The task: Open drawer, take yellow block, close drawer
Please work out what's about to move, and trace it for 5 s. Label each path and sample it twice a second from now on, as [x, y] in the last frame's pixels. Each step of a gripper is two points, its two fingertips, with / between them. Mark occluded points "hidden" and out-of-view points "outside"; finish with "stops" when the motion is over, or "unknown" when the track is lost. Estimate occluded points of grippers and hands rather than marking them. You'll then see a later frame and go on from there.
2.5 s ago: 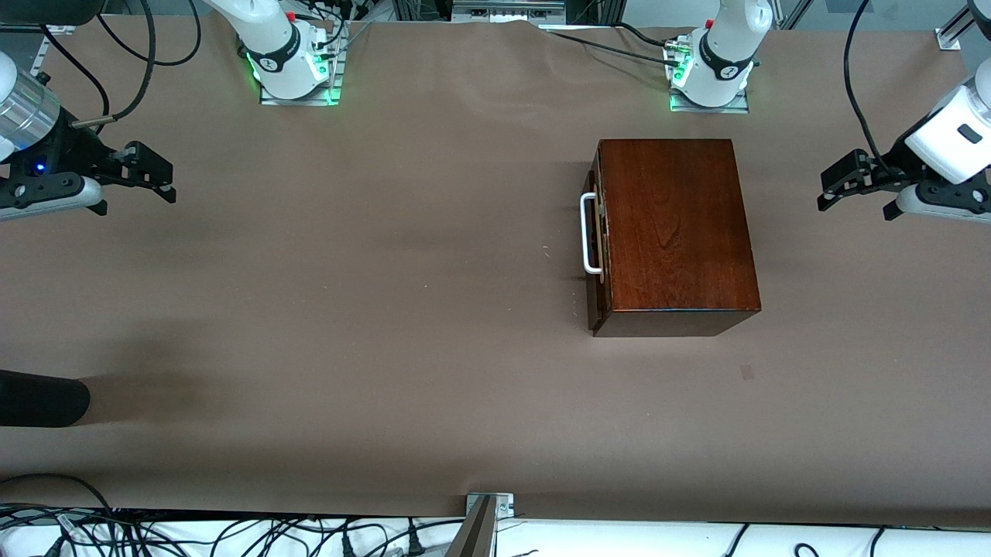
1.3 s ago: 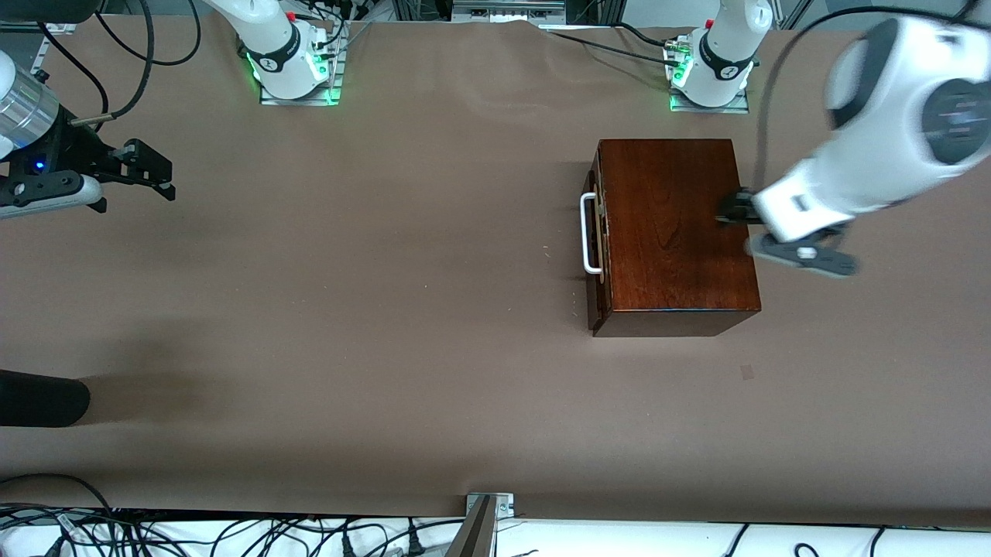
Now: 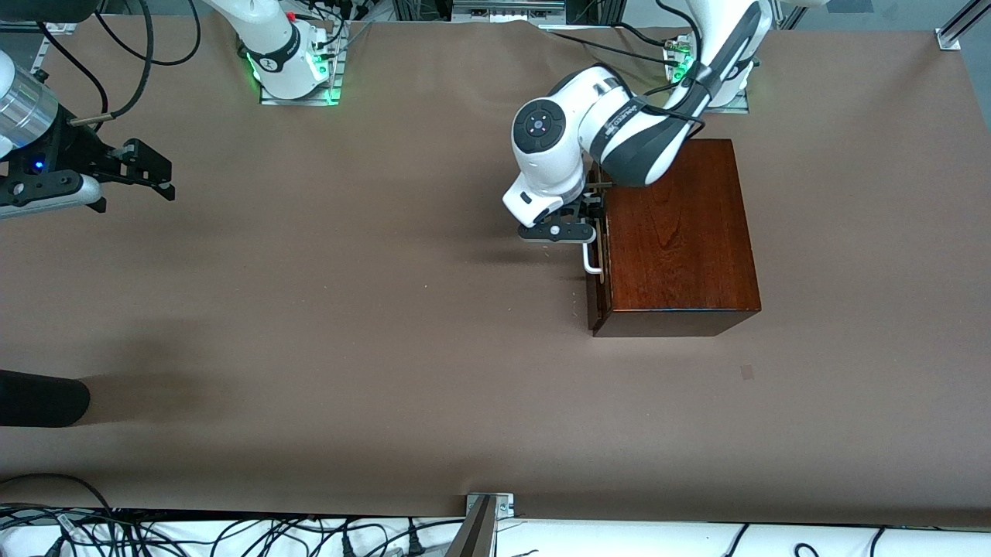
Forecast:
wooden drawer with white handle: [663, 235] [660, 235] [653, 235] [623, 235] [609, 235] [603, 235] [596, 235] stops
yellow block: hidden hidden hidden [581, 209] [566, 209] [559, 209] [553, 209] stops
robot's left gripper: [546, 217]/[590, 217] [547, 225]/[590, 225] [535, 228]/[577, 226] [504, 224]/[545, 222] [487, 222]/[528, 221] [468, 219]/[510, 218] [476, 210]/[523, 207] [612, 236]/[670, 238] [757, 214]/[820, 223] [830, 202]/[894, 206] [827, 203]/[890, 204]
robot's right gripper: [106, 207]/[169, 196] [106, 207]/[169, 196] [106, 207]/[169, 196] [97, 207]/[162, 196] [101, 211]/[165, 200] [101, 218]/[165, 208] [110, 232]/[173, 221] [186, 239]/[244, 218] [340, 200]/[382, 161] [483, 192]/[503, 148] [536, 208]/[547, 167]

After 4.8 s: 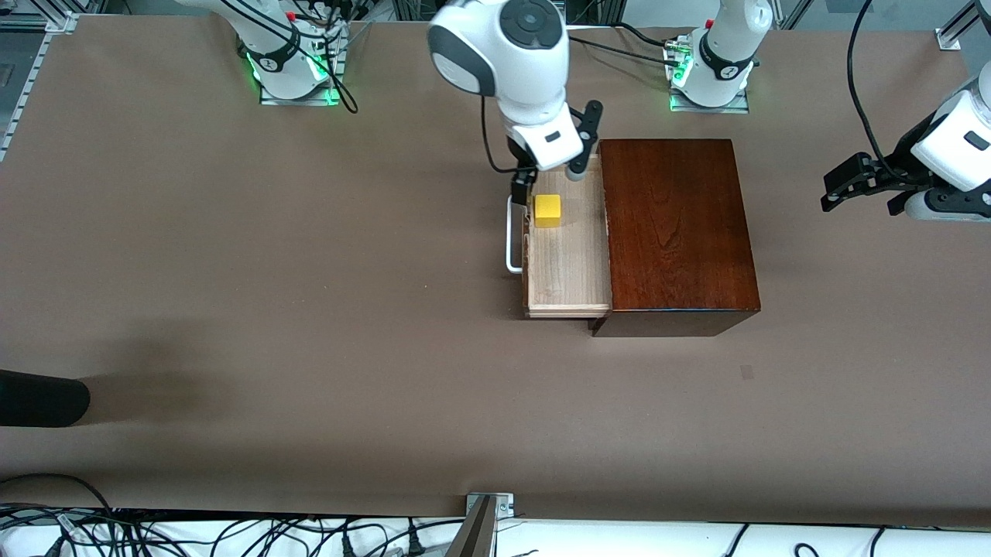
yellow block: [547, 209] [547, 209] [547, 209] [547, 209] [548, 216] [556, 214] [508, 219] [377, 250] [260, 276] [228, 281] [250, 276]
robot's left gripper: [827, 202]/[890, 205] [825, 185]/[887, 185] [858, 161]/[925, 158] [861, 186]/[929, 184] [861, 186]/[929, 184] [851, 181]/[918, 180] [849, 180]/[917, 180] [807, 189]/[872, 192] [677, 206]/[732, 229] [612, 202]/[654, 239] [607, 197]/[647, 237]
robot's right gripper: [525, 201]/[539, 159] [544, 211]/[551, 171] [547, 224]/[552, 186] [547, 232]/[551, 194] [548, 229]/[551, 207] [555, 226]/[559, 203] [495, 234]/[507, 207] [360, 269]/[385, 243] [231, 282]/[262, 262] [200, 287]/[228, 274] [236, 280]/[261, 275]

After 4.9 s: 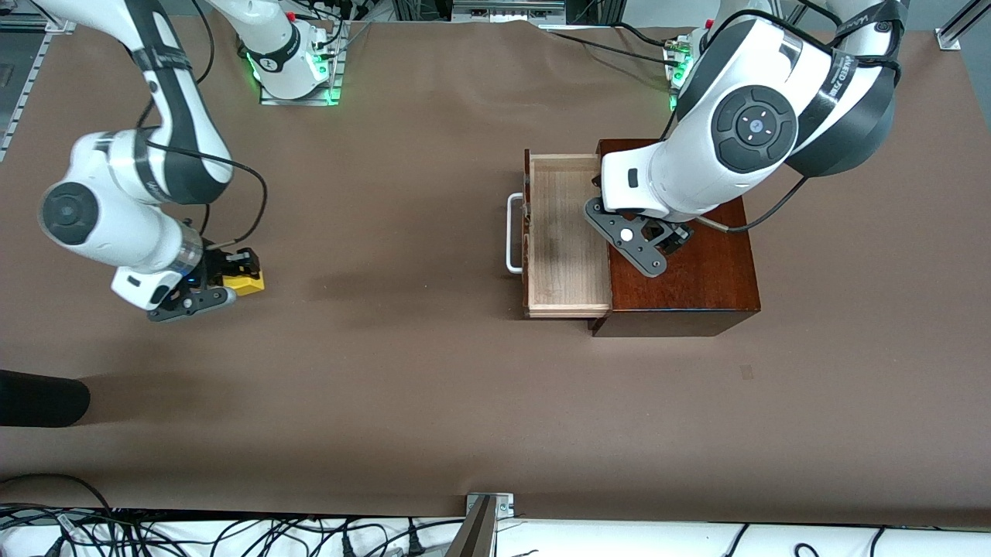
wooden drawer with white handle: [590, 235] [590, 235] [590, 235] [590, 235] [590, 235] [590, 235] [590, 235] [590, 235] [594, 236] [606, 237] [631, 236]
yellow block: [243, 278] [262, 272] [275, 269] stops
robot's left gripper: [609, 198]/[649, 237] [584, 190]/[617, 233] [509, 177]/[530, 223] [466, 187]/[469, 230] [487, 195]/[482, 237] [493, 197]/[489, 239] [495, 199]/[491, 241] [504, 204]/[501, 246] [510, 206]/[507, 249] [522, 208]/[520, 251] [549, 207]/[548, 251]
robot's right gripper: [227, 282]/[253, 275] [251, 272]/[275, 271] [262, 270]/[285, 269] [267, 269]/[289, 268] [233, 277]/[276, 274] [155, 250]/[211, 243] [108, 205]/[171, 198] [102, 202]/[166, 195] [98, 199]/[163, 192] [94, 199]/[160, 192] [85, 199]/[152, 193]

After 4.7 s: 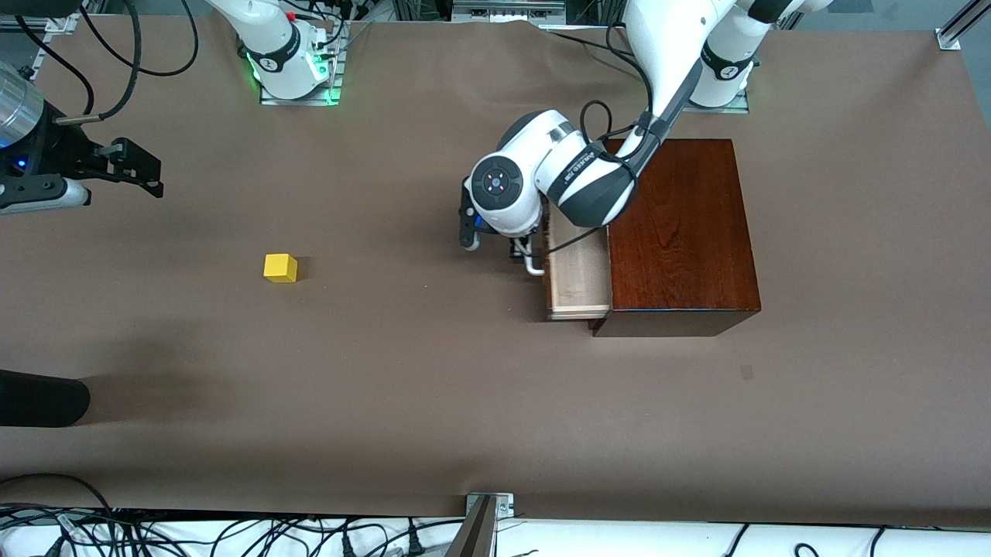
wooden drawer with white handle: [610, 237] [640, 235] [661, 235] stops
robot's left gripper: [529, 207]/[527, 250] [558, 208]/[557, 251] [578, 212]/[579, 255] [582, 213]/[583, 257] [581, 213]/[583, 256] [559, 196]/[575, 241] [632, 212]/[680, 248] [751, 237]/[819, 241] [816, 204]/[877, 202] [828, 198]/[890, 195] [820, 202]/[881, 199]

